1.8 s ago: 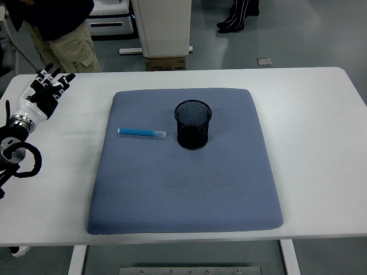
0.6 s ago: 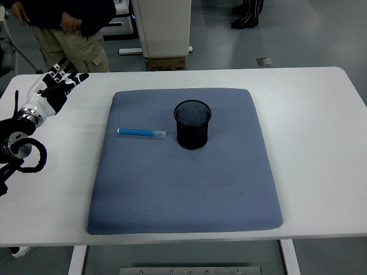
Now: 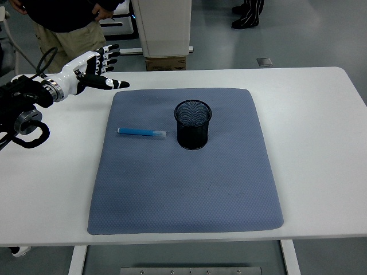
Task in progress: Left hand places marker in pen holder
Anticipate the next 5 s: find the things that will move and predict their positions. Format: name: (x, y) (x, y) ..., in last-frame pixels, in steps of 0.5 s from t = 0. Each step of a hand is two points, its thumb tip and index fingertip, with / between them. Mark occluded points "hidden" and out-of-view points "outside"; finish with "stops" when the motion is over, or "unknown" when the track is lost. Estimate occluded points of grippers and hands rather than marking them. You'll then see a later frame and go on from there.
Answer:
black and white robot hand: (130, 85)/(119, 46) (135, 91)/(131, 47) (140, 123)/(153, 79) (143, 144)/(166, 104) (143, 152)/(171, 116) (142, 153)/(171, 119) (142, 151)/(168, 125) (144, 148)/(162, 134) (145, 145)/(158, 138) (145, 144)/(155, 140) (145, 143)/(153, 140)

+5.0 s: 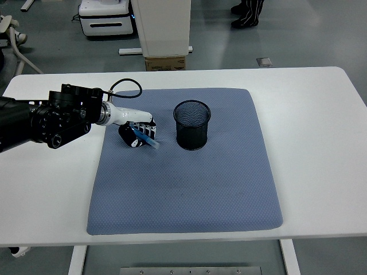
blue marker: (140, 135) (141, 136) (142, 136) (142, 136) (143, 136) (143, 136) (143, 136) (143, 134) (143, 130) (145, 119) (150, 105)
black and white robot hand: (145, 143)/(153, 140) (145, 143)/(154, 140) (145, 144)/(155, 140) (146, 143)/(155, 140) (147, 142)/(155, 140) (147, 142)/(156, 139) (147, 142)/(156, 139) (147, 141)/(156, 138) (147, 136)/(156, 134) (150, 125)/(159, 123) (154, 111)/(163, 107)

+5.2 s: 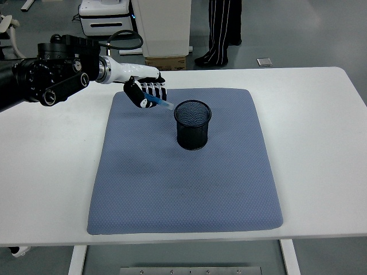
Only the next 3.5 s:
blue marker: (151, 99) (169, 90) (190, 89) (210, 95) (192, 115) (187, 120) stops
black and white robot hand: (155, 104)/(165, 101) (173, 96)/(182, 91) (193, 95)/(203, 89) (215, 100)/(224, 93) (221, 107)/(232, 103) (226, 97)/(239, 80) (184, 83)/(179, 45) (115, 77)/(96, 44)

